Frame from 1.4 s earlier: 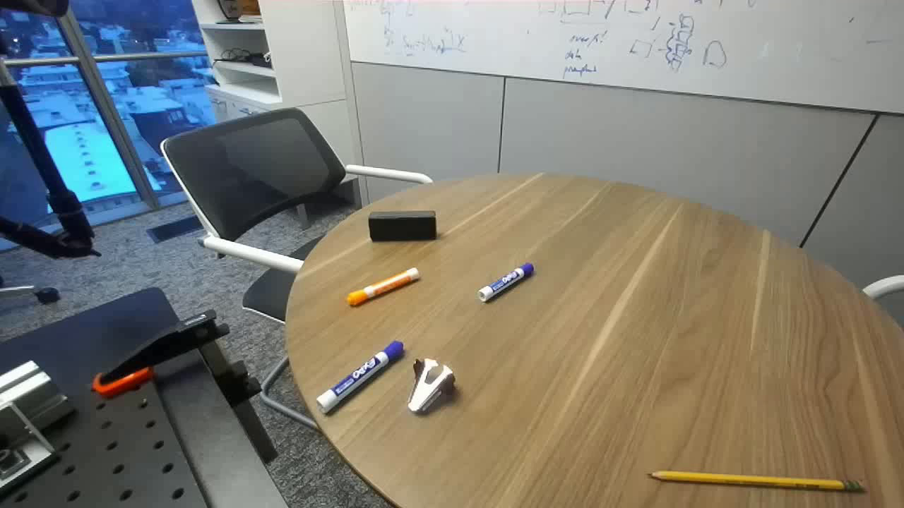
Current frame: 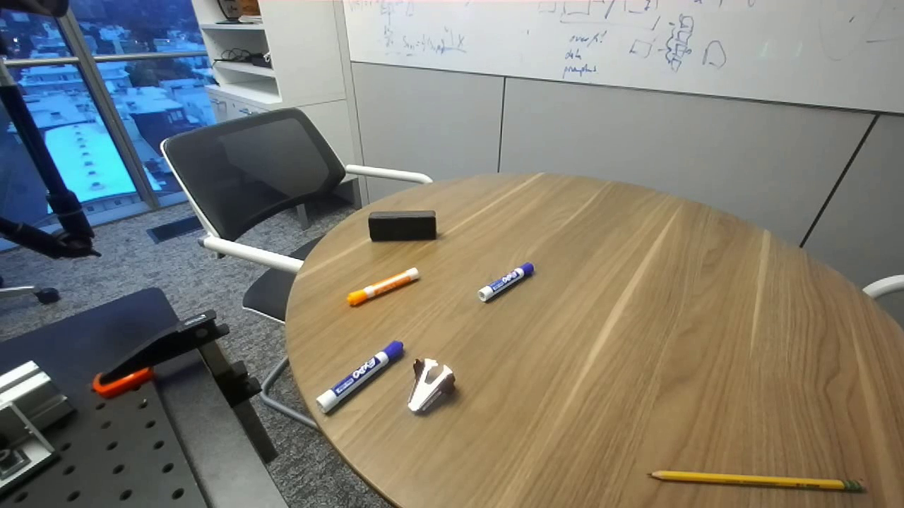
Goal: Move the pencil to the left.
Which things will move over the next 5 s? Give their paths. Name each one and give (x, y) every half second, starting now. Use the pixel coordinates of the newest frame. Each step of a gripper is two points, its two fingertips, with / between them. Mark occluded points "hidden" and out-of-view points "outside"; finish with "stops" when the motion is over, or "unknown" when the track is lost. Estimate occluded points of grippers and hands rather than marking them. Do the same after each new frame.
yellow pencil: (757, 481) (757, 481) (757, 481) (757, 481) (757, 481) (757, 481) (763, 458) (742, 410) (657, 351) (572, 293) (573, 311)
gripper: outside outside/(753, 257) outside/(728, 420) outside/(728, 436) outside/(727, 445) outside/(740, 458) (781, 495)/(776, 488) (768, 397)/(768, 397) (649, 292)/(649, 292) (579, 300)/(579, 300) (587, 323)/(587, 323)

